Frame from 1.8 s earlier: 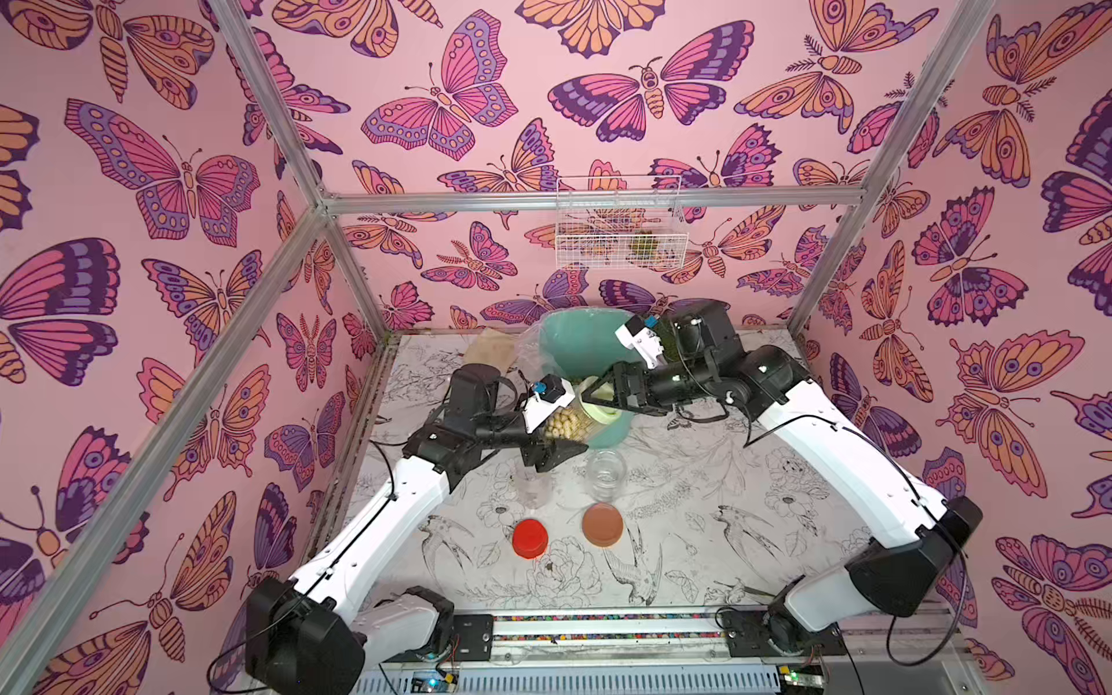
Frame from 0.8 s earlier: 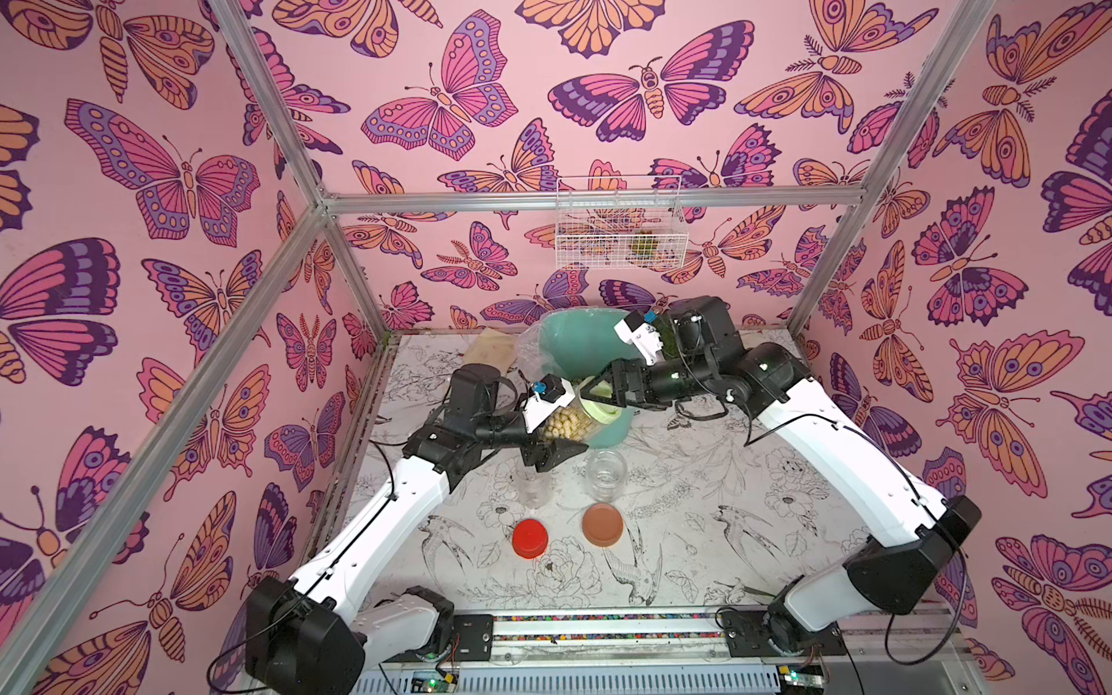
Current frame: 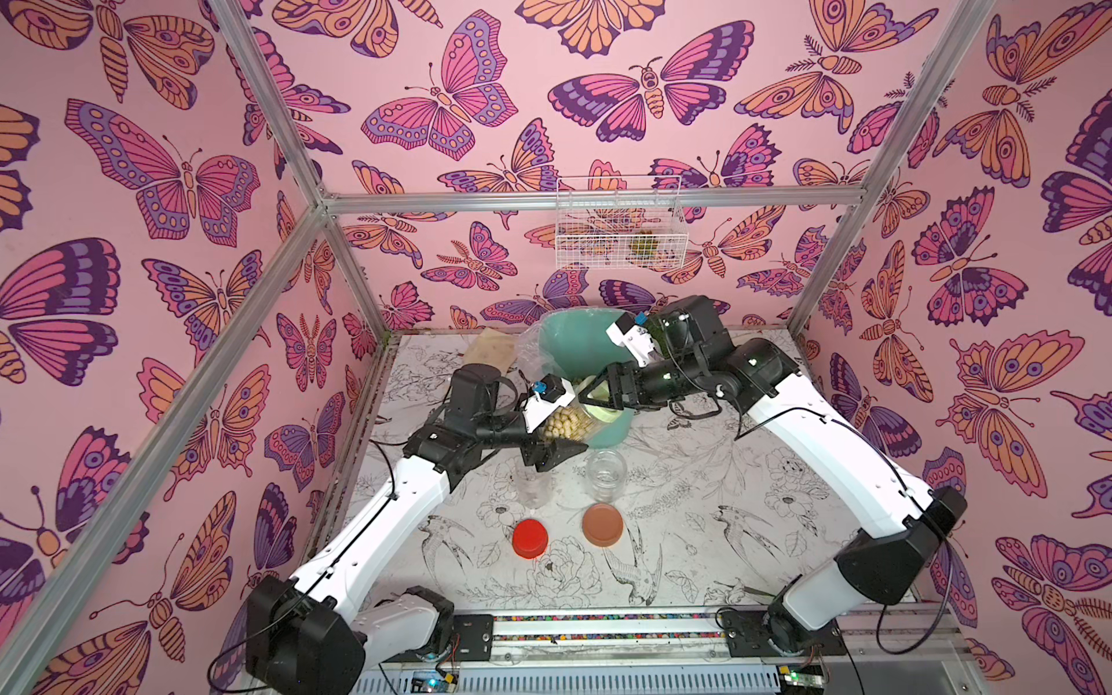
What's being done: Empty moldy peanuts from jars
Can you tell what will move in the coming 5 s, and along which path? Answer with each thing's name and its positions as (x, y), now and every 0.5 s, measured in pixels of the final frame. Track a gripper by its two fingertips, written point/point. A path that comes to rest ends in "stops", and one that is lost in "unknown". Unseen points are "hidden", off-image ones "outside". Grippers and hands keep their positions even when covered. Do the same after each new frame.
light green lid: (601, 401) (607, 397) (617, 381) (657, 412) (687, 455) (693, 494) (686, 505) (675, 516) (670, 524) stops
robot's right gripper: (580, 398)/(605, 400) (591, 394)/(610, 398) (603, 389)/(615, 376) (633, 403)/(646, 377) (675, 473)/(700, 450) (673, 504)/(704, 481) (671, 513)/(706, 503) (656, 518)/(690, 510) (653, 526)/(686, 519) (651, 527)/(691, 520) (655, 492)/(697, 486)

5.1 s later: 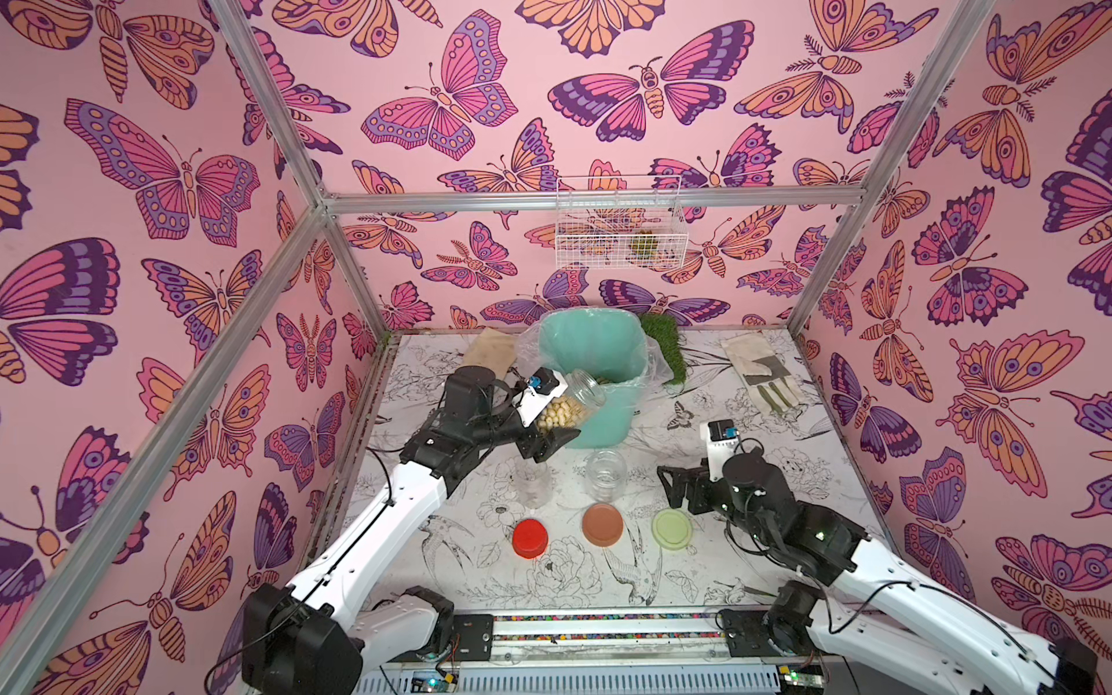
clear plastic jar: (565, 405) (551, 386) (546, 377) (557, 358) (571, 341) (580, 333) (583, 332) (578, 331) (568, 346) (576, 372) (580, 380)
robot's left gripper: (557, 396)/(578, 431) (538, 372)/(561, 410) (535, 356)/(549, 398) (543, 328)/(546, 371) (567, 315)/(550, 351) (576, 305)/(550, 336) (581, 300)/(553, 330) (581, 293)/(566, 332) (558, 321)/(564, 366) (571, 353)/(580, 399) (574, 359)/(583, 406)
robot's right gripper: (658, 470)/(700, 463) (648, 411)/(688, 404) (631, 398)/(666, 393) (634, 403)/(668, 398) (637, 403)/(669, 399) (639, 407)/(671, 404) (642, 406)/(674, 402) (654, 395)/(684, 394) (655, 371)/(677, 367) (628, 371)/(646, 365) (599, 381)/(615, 374)

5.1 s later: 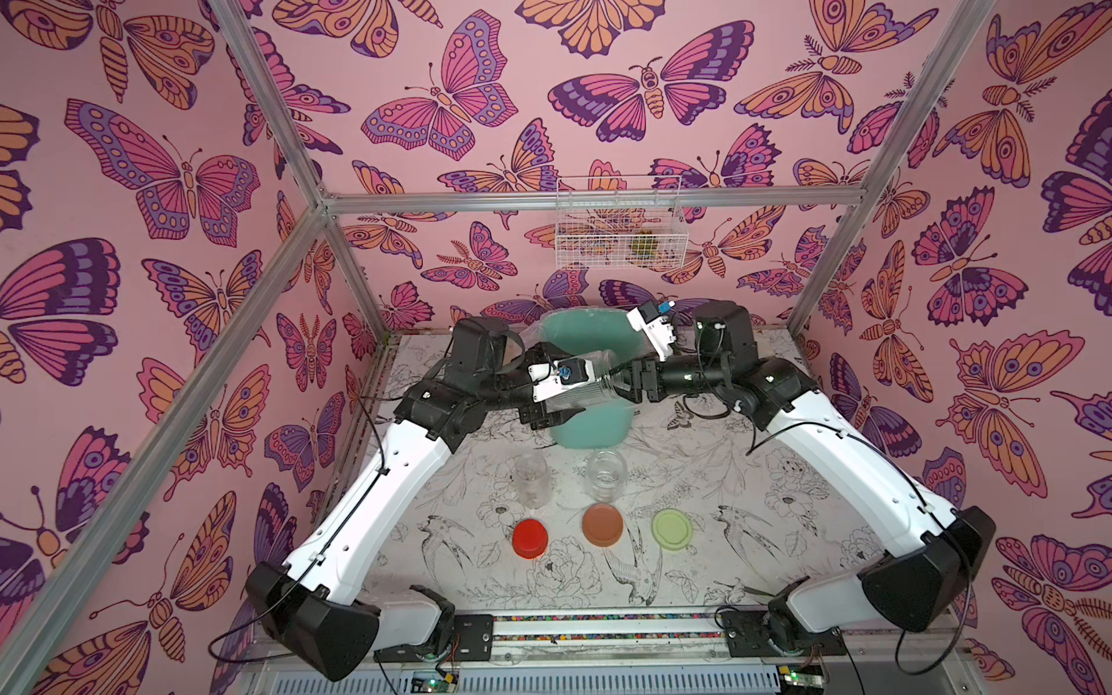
clear plastic jar: (580, 381) (581, 386) (582, 391) (597, 390) (622, 386) (642, 404) (661, 427) (679, 451) (674, 459) stops
robot's left gripper: (574, 360)/(583, 407) (574, 369)/(583, 415) (572, 370)/(582, 415) (570, 365)/(583, 418) (553, 366)/(571, 417) (548, 384)/(571, 435) (550, 410)/(569, 461) (559, 427)/(575, 477) (567, 433)/(581, 483) stops
robot's right gripper: (597, 381)/(612, 375) (590, 386)/(598, 382) (594, 383)/(597, 382) (601, 381)/(604, 381) (640, 374)/(643, 373) (704, 403)/(710, 400) (722, 447)/(728, 445) (702, 448)/(708, 446) (691, 451)/(697, 450) stops

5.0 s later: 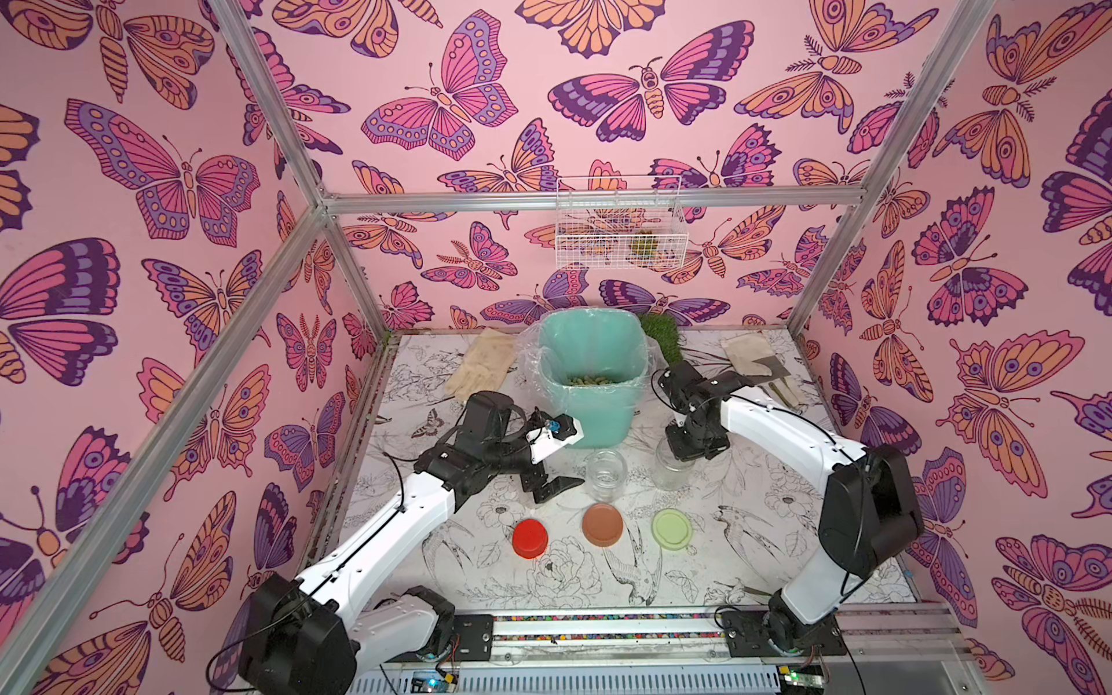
robot's left gripper: (568, 433)/(582, 481) (568, 432)/(582, 480) (567, 416)/(586, 463) (510, 344)/(551, 372) (416, 385)/(463, 384) (406, 441)/(451, 431) (415, 431)/(458, 422) (429, 431)/(472, 427) stops
robot's right gripper: (684, 456)/(694, 453) (679, 455)/(697, 450) (680, 433)/(712, 428) (721, 372)/(771, 376) (766, 391)/(816, 408) (747, 419)/(795, 431) (734, 431)/(780, 440) (715, 422)/(759, 422) (712, 421)/(753, 419) (711, 425)/(752, 423) (732, 420)/(776, 427)

